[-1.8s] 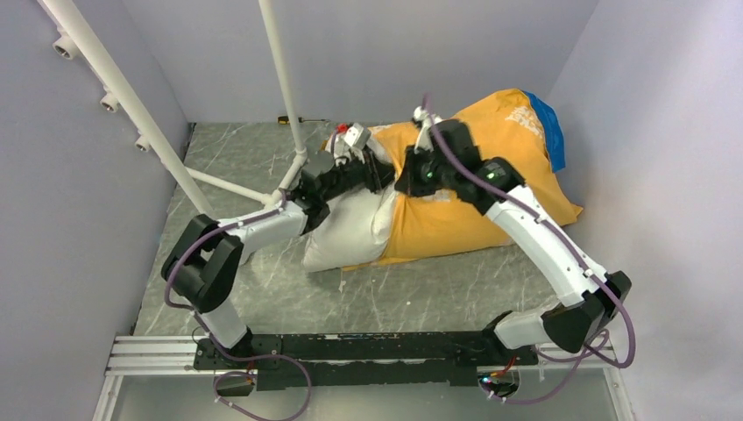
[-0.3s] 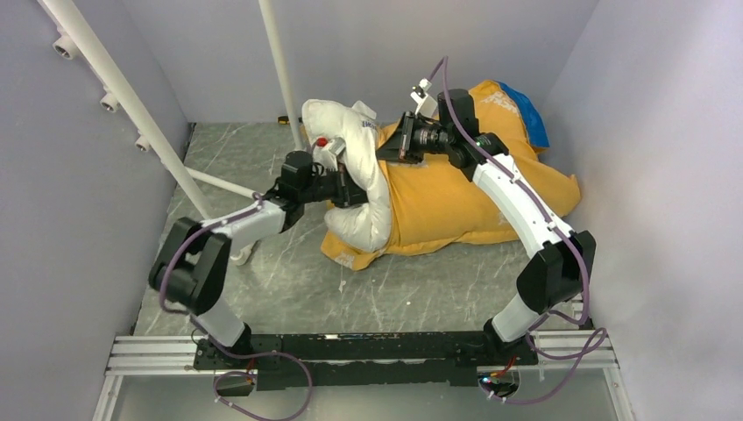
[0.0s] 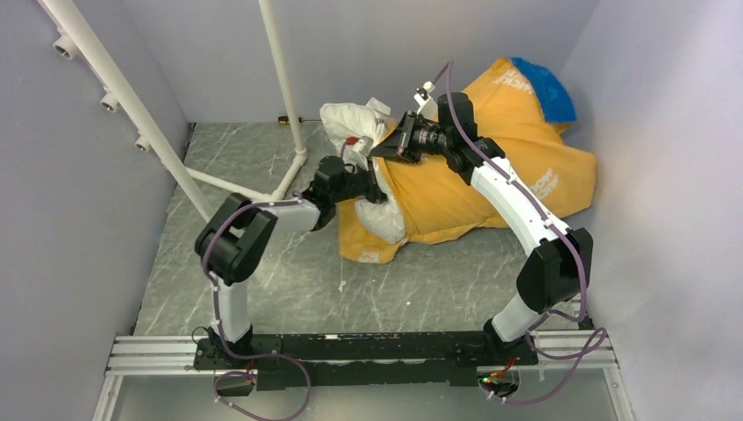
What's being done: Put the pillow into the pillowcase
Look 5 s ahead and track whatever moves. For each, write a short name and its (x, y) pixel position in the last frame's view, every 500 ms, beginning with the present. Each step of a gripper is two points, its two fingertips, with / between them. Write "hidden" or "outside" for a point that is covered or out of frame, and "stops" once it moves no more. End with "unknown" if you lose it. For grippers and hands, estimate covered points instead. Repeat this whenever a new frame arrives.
white pillow: (441, 166) (455, 138) (401, 180) (372, 194) (363, 188) (352, 177) (345, 169) (343, 169) (343, 168) (347, 157) (340, 162)
orange pillowcase: (474, 165) (501, 114) (420, 185) (376, 203) (363, 185) (357, 177) (351, 171) stops
white pipe frame: (192, 116) (192, 116) (192, 116) (194, 116) (199, 116) (205, 113) stops
robot's left gripper: (406, 190)/(406, 190) (414, 185)/(414, 185) (437, 213)/(437, 213) (412, 182)/(412, 182) (406, 198)/(406, 198) (390, 192)/(390, 192) (373, 191)/(373, 191) (365, 193)/(365, 193) (364, 189)/(364, 189) (370, 165)/(370, 165) (363, 178)/(364, 179)
robot's right gripper: (368, 153)/(368, 153) (344, 151)/(345, 151) (329, 165)/(330, 165) (345, 175)/(345, 175) (359, 172)/(359, 172) (362, 166)/(364, 167) (404, 166)/(431, 167) (413, 220)/(432, 225) (417, 219)/(417, 219) (415, 208)/(415, 208) (412, 223)/(419, 225)

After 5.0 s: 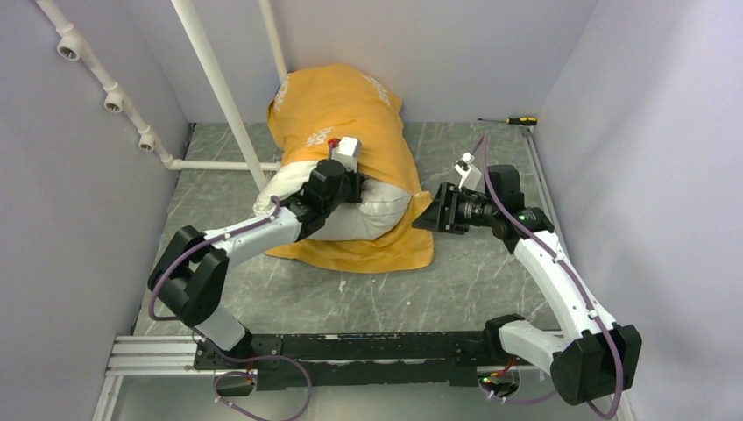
white pillow: (339, 163) (339, 163) (342, 158) (347, 155) (342, 166) (343, 172) (348, 169) (349, 155) (347, 147) (348, 150) (350, 156)
robot's left gripper: (360, 180)/(361, 180) (359, 182)/(360, 183) (364, 170)/(365, 170) (370, 161)/(372, 161) (344, 192)/(371, 196) (341, 214)/(362, 246) (368, 208)/(382, 238) (375, 176)/(376, 177) (364, 144)/(365, 144) (367, 184)/(368, 184) (368, 187)/(369, 188)
robot's right gripper: (413, 223)/(427, 226) (413, 236)/(432, 240) (415, 230)/(415, 230) (420, 226)/(421, 226) (414, 234)/(415, 234) (411, 238)/(411, 238) (412, 240)/(412, 240) (415, 225)/(415, 225) (417, 209)/(417, 209) (421, 236)/(425, 236) (425, 248)/(452, 253)

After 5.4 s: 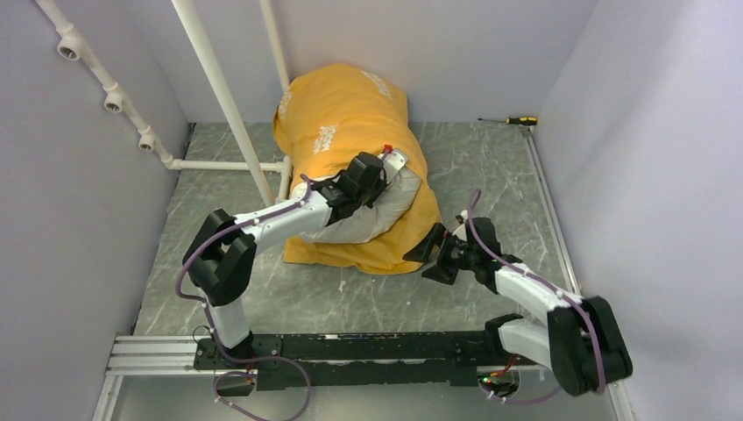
white pillow: (352, 160) (352, 156) (353, 152) (354, 142) (353, 152) (351, 171) (354, 183) (356, 183) (354, 179) (353, 175) (354, 173)
orange pillowcase: (355, 170) (357, 166) (360, 162) (362, 154) (361, 166) (361, 172) stops
robot's left gripper: (369, 185)/(369, 186) (369, 185)/(369, 186) (371, 156)/(372, 157) (374, 139)/(375, 140) (367, 142)/(375, 148) (355, 193)/(382, 213) (361, 208)/(387, 224) (402, 217)/(422, 245) (394, 205)/(394, 205) (375, 191)/(375, 191) (376, 189)/(376, 189)
robot's right gripper: (404, 256)/(422, 273) (388, 241)/(388, 241) (404, 223)/(404, 223) (405, 192)/(405, 193) (411, 215)/(411, 215) (416, 258)/(416, 259) (427, 246)/(450, 255) (428, 235)/(442, 239) (419, 217)/(437, 220) (413, 225)/(426, 227) (421, 225)/(421, 225)

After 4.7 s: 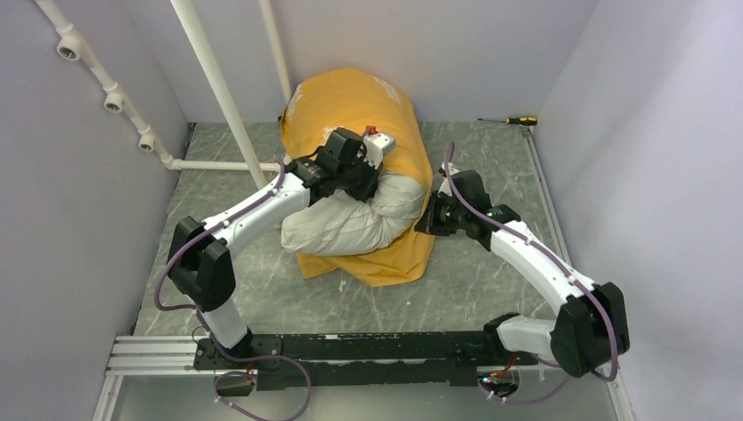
white pillow: (353, 174) (355, 172) (361, 172) (361, 173) (352, 171) (348, 169) (347, 168) (348, 168) (344, 167) stops
robot's left gripper: (375, 191)/(375, 191) (378, 183)/(378, 183) (397, 198)/(397, 198) (396, 201)/(396, 201) (381, 181)/(381, 181) (375, 177)/(375, 177) (372, 176)/(372, 176) (374, 175)/(374, 175) (358, 174)/(358, 174) (350, 173)/(350, 173) (352, 173)/(352, 173)
robot's right gripper: (417, 227)/(417, 227) (423, 228)/(424, 228) (407, 239)/(407, 239) (407, 236)/(416, 231) (380, 243)/(394, 234) (378, 228)/(394, 215) (375, 216)/(392, 203) (382, 209)/(403, 198) (402, 217)/(424, 208) (403, 228)/(424, 222) (405, 212)/(421, 214)

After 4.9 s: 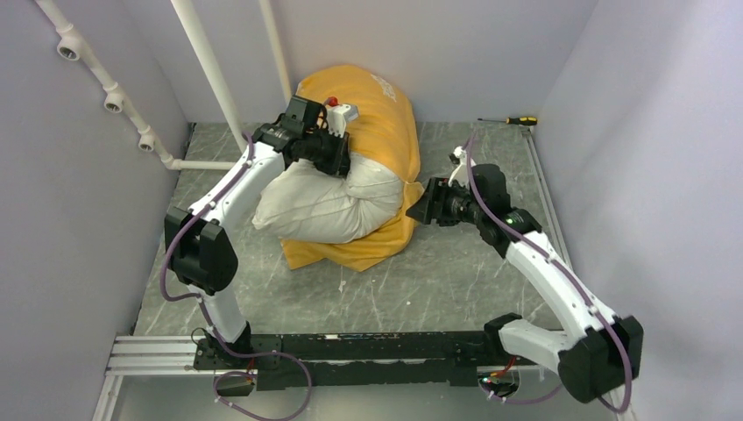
white pillow: (341, 167) (342, 167) (349, 168) (356, 169) (355, 165) (352, 166) (350, 168) (358, 164) (373, 158) (383, 138) (381, 129)
orange pillowcase: (354, 166) (356, 167) (360, 170) (363, 172) (362, 173) (359, 172) (359, 172) (367, 168) (381, 160) (423, 156) (434, 151)
robot's left gripper: (352, 173)/(352, 173) (354, 174)/(354, 174) (372, 175)/(372, 175) (376, 177)/(376, 177) (368, 164)/(368, 164) (364, 167)/(364, 167) (366, 171)/(366, 171) (365, 174)/(365, 174) (397, 150)/(397, 150) (410, 80)/(433, 99) (352, 66)/(384, 93)
robot's right gripper: (408, 212)/(424, 212) (417, 221)/(417, 221) (434, 226)/(434, 226) (447, 232)/(447, 232) (439, 233)/(439, 233) (427, 227)/(452, 231) (397, 265)/(417, 277) (398, 228)/(398, 229) (415, 170)/(415, 170) (446, 78)/(447, 78) (442, 37)/(442, 37)

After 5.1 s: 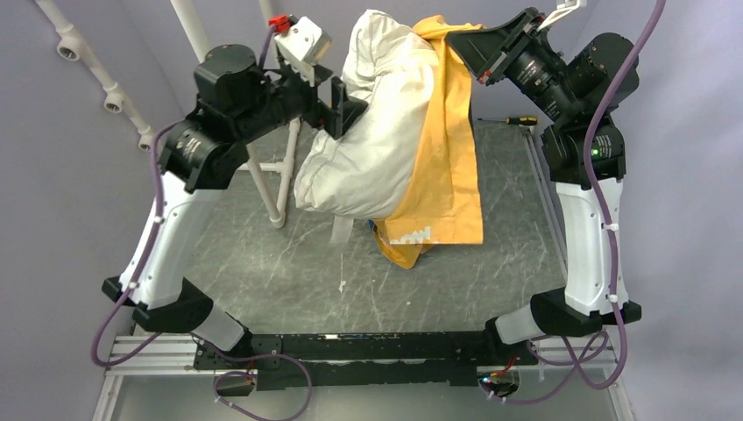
white pillow: (378, 128) (396, 120) (425, 117) (446, 114) (436, 108) (433, 107) (439, 107) (427, 119) (427, 149) (406, 155) (397, 164)
orange pillowcase: (433, 149) (430, 147) (444, 150) (455, 150) (449, 146) (447, 145) (449, 147) (464, 152) (468, 155) (420, 128) (412, 134)
robot's left gripper: (333, 74)/(367, 103) (297, 107)/(331, 138) (404, 135)/(405, 136) (428, 128)/(429, 128) (412, 113)/(412, 113) (413, 114)/(414, 114) (419, 107)/(420, 107) (410, 96)/(411, 97) (421, 146)/(422, 147) (439, 139)/(440, 140) (427, 152)/(428, 152)
robot's right gripper: (451, 32)/(451, 32) (470, 22)/(470, 22) (470, 35)/(470, 35) (494, 44)/(512, 59) (505, 103)/(538, 115) (463, 118)/(464, 118) (468, 117)/(468, 117) (457, 40)/(457, 40) (403, 74)/(403, 75) (366, 98)/(366, 99) (366, 121)/(370, 123)

